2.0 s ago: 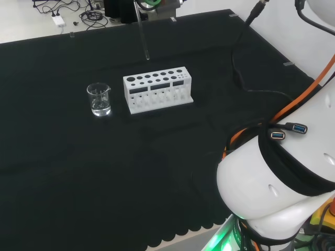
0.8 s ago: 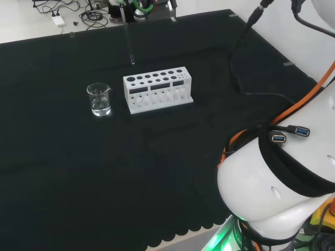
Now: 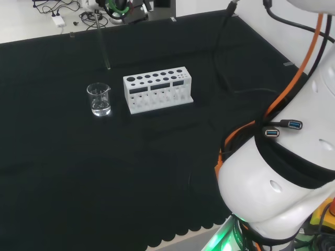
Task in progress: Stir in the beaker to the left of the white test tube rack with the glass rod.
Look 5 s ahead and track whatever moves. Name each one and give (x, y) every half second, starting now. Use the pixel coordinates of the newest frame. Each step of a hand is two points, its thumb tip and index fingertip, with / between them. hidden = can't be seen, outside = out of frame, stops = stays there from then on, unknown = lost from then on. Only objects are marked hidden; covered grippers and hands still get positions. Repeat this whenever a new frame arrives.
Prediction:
glass stirring rod: (101, 37) (88, 44) (86, 51) (90, 56) (92, 62) (94, 71) (95, 76) (93, 77) (88, 74) (95, 68) (98, 71)
five-fingered robot hand: (92, 6)/(96, 9) (77, 16)/(80, 20) (77, 24)/(80, 28) (82, 27)/(84, 32) (84, 33)/(86, 38) (86, 42)/(88, 47) (87, 49)/(90, 54) (84, 49)/(87, 54) (79, 44)/(81, 49) (87, 38)/(90, 43) (92, 40)/(94, 47)

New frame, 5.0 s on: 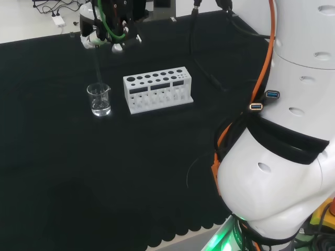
glass stirring rod: (98, 71) (91, 77) (88, 77) (98, 74) (99, 78) (89, 79) (88, 77) (94, 73) (96, 72) (90, 77) (86, 73)
five-fingered robot hand: (92, 40)/(94, 47) (84, 49)/(85, 54) (81, 48)/(82, 54) (94, 43)/(95, 50) (95, 48)/(95, 55) (80, 49)/(81, 56) (79, 47)/(80, 54) (88, 43)/(89, 50) (91, 42)/(91, 49) (84, 46)/(84, 54) (79, 42)/(80, 49)

